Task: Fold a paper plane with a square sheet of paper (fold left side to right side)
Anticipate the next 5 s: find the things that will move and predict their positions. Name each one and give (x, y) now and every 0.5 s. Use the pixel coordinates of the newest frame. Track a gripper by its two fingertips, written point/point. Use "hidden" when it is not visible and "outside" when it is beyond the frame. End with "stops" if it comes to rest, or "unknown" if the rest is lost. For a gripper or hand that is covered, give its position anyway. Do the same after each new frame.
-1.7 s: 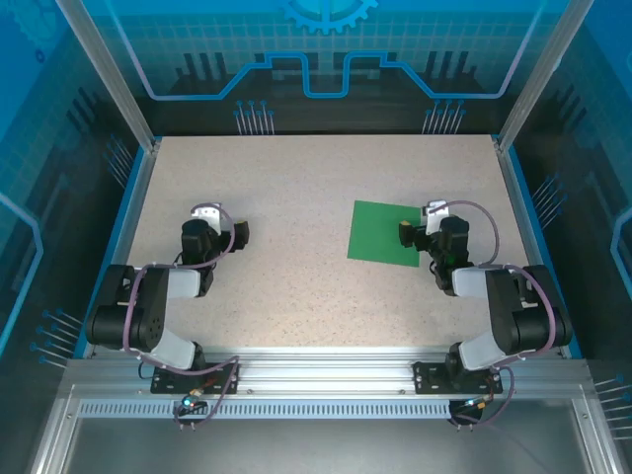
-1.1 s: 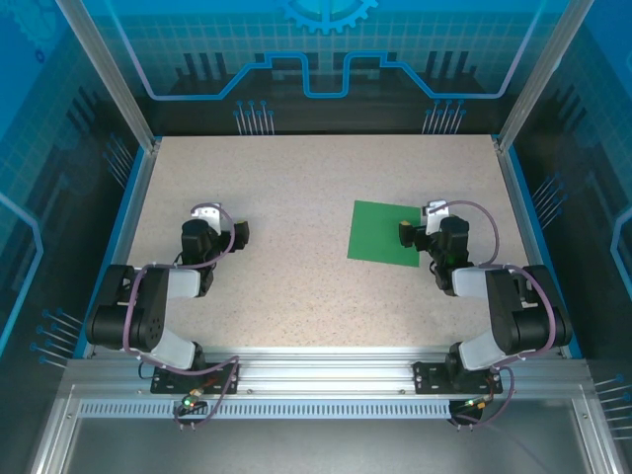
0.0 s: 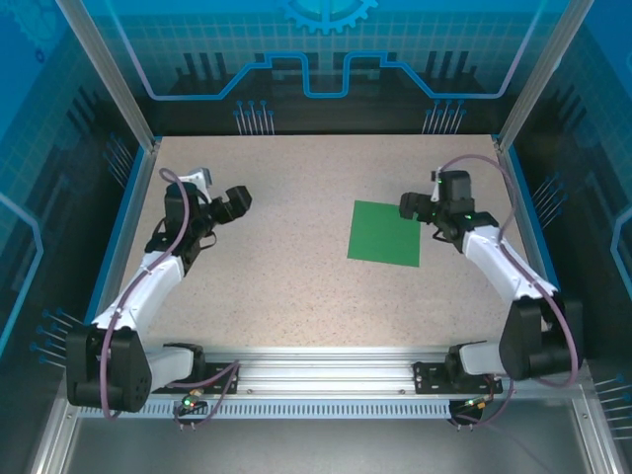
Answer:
green square paper sheet: (385, 233) (385, 233) (378, 236) (354, 248) (342, 255) (342, 255) (342, 255) (341, 253) (339, 251) (343, 238) (347, 212)
robot's left gripper: (216, 202)/(244, 192) (248, 218)/(274, 208) (246, 222)/(273, 211) (245, 222)/(272, 211) (263, 225)/(285, 214) (310, 259)/(326, 252) (309, 271)/(323, 265) (310, 270)/(323, 264) (310, 267)/(324, 262) (300, 246)/(315, 238) (291, 205)/(304, 199)
robot's right gripper: (408, 203)/(442, 208) (374, 219)/(406, 221) (368, 232)/(399, 233) (338, 247)/(370, 247) (327, 244)/(359, 244) (345, 230)/(377, 230) (344, 235)/(375, 234) (338, 243)/(369, 242) (341, 250)/(357, 249) (343, 244)/(350, 244) (347, 207)/(351, 207)

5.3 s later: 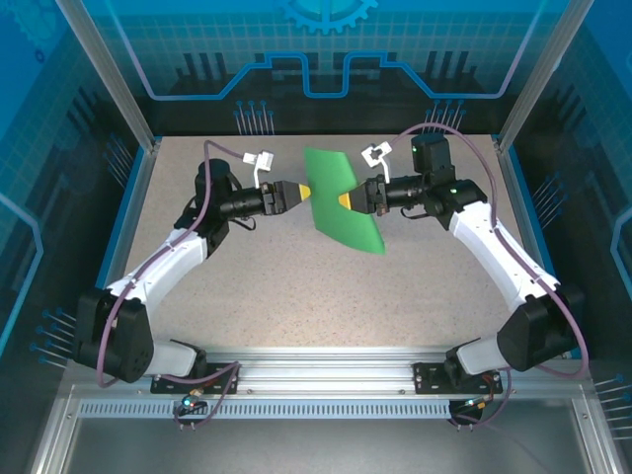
green square paper sheet: (340, 200) (332, 201) (332, 202) (337, 224) (334, 246) (332, 250) (338, 252) (341, 251) stops
robot's left gripper: (299, 193)/(309, 191) (311, 194)/(315, 196) (313, 199)/(313, 199) (316, 221)/(316, 221) (314, 241)/(314, 241) (311, 243)/(313, 242) (326, 242)/(338, 238) (333, 247)/(341, 243) (337, 245)/(337, 244) (334, 246)/(337, 245) (322, 247)/(333, 244)
robot's right gripper: (340, 200)/(342, 198) (333, 205)/(335, 203) (342, 200)/(347, 197) (353, 208)/(370, 206) (353, 235)/(357, 235) (352, 252)/(353, 252) (351, 251)/(353, 252) (357, 242)/(362, 243) (348, 237)/(359, 241) (350, 244)/(350, 244) (356, 247)/(356, 247)

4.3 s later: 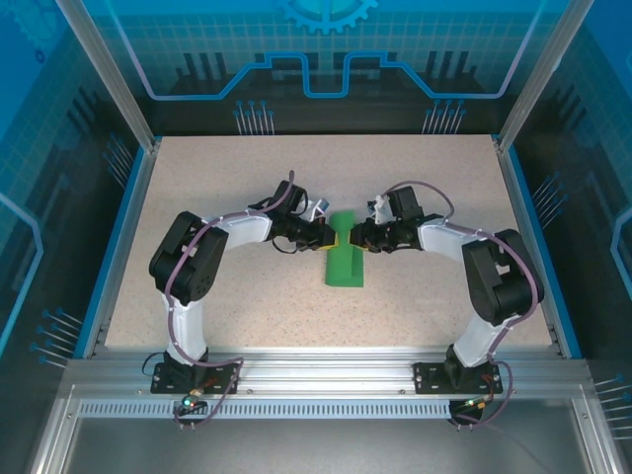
robot's left gripper: (337, 245)/(337, 244) (326, 244)/(335, 241) (324, 252)/(337, 248) stops
robot's right gripper: (348, 241)/(352, 243) (354, 244)/(354, 244) (357, 248)/(358, 248) (357, 247)/(363, 249) (374, 237)/(395, 244) (376, 234)/(404, 245) (377, 233)/(404, 244) (377, 233)/(404, 244) (376, 233)/(404, 244) (372, 235)/(397, 245) (362, 250)/(367, 252)

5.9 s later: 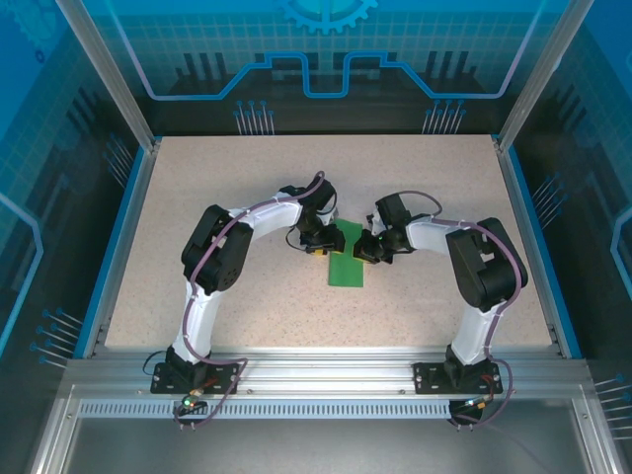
robot's left gripper: (325, 255)/(339, 254) (316, 247)/(334, 246) (343, 245)/(349, 244) (340, 256)/(345, 255) (334, 259)/(338, 258) (323, 257)/(327, 256) (344, 249)/(347, 248) (342, 256)/(346, 255) stops
robot's right gripper: (355, 257)/(355, 257) (355, 257)/(356, 258) (355, 257)/(356, 258) (355, 257)/(356, 258) (356, 258)/(356, 258) (356, 258)/(356, 258) (356, 258)/(356, 258) (355, 257)/(355, 258) (353, 254)/(353, 254) (347, 244)/(348, 244) (349, 241)/(349, 241)

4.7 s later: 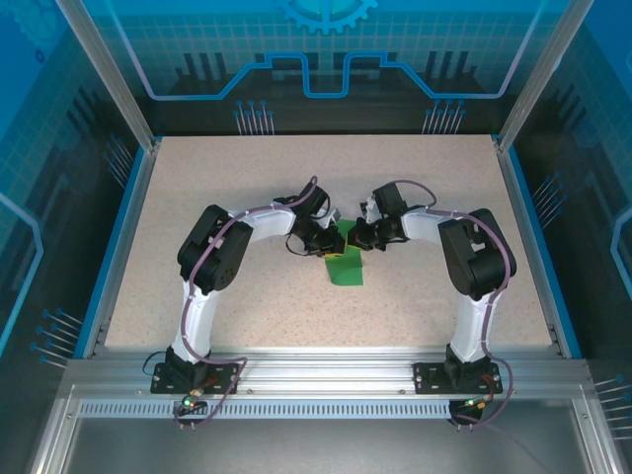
robot's left gripper: (339, 256)/(343, 255) (339, 256)/(343, 255) (340, 256)/(344, 256) (341, 258)/(346, 257) (338, 269)/(343, 268) (336, 282)/(340, 282) (332, 294)/(336, 294) (336, 263)/(339, 263) stops
robot's right gripper: (347, 244)/(347, 244) (352, 237)/(352, 237) (348, 231)/(348, 231) (349, 235)/(349, 235) (349, 237)/(349, 237) (349, 238)/(349, 238) (349, 237)/(349, 237) (348, 237)/(348, 237) (348, 237)/(349, 237) (351, 224)/(355, 225) (354, 261)/(354, 261)

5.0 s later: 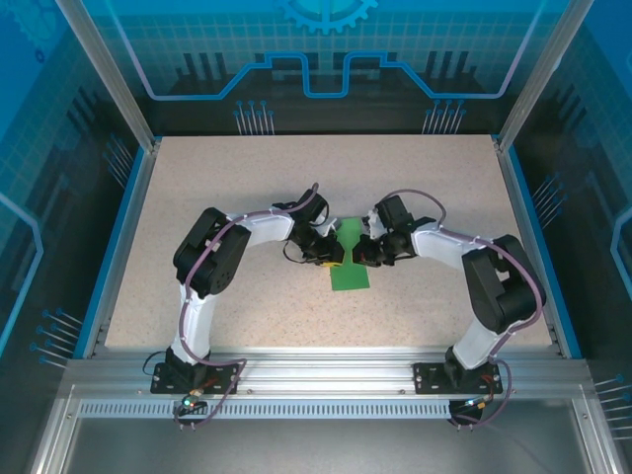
robot's left gripper: (338, 265)/(342, 264) (340, 261)/(345, 260) (341, 252)/(345, 251) (339, 254)/(342, 254) (336, 248)/(339, 248) (335, 239)/(338, 238) (335, 227)/(338, 226) (331, 220)/(336, 218) (314, 214)/(319, 213) (333, 232)/(338, 231) (333, 242)/(339, 240)
robot's right gripper: (354, 261)/(354, 261) (356, 271)/(356, 271) (356, 271)/(356, 271) (357, 271)/(357, 271) (357, 272)/(357, 272) (357, 272)/(357, 272) (357, 272)/(357, 272) (357, 271)/(357, 271) (354, 269)/(355, 269) (350, 255)/(358, 258) (361, 256)/(370, 260)

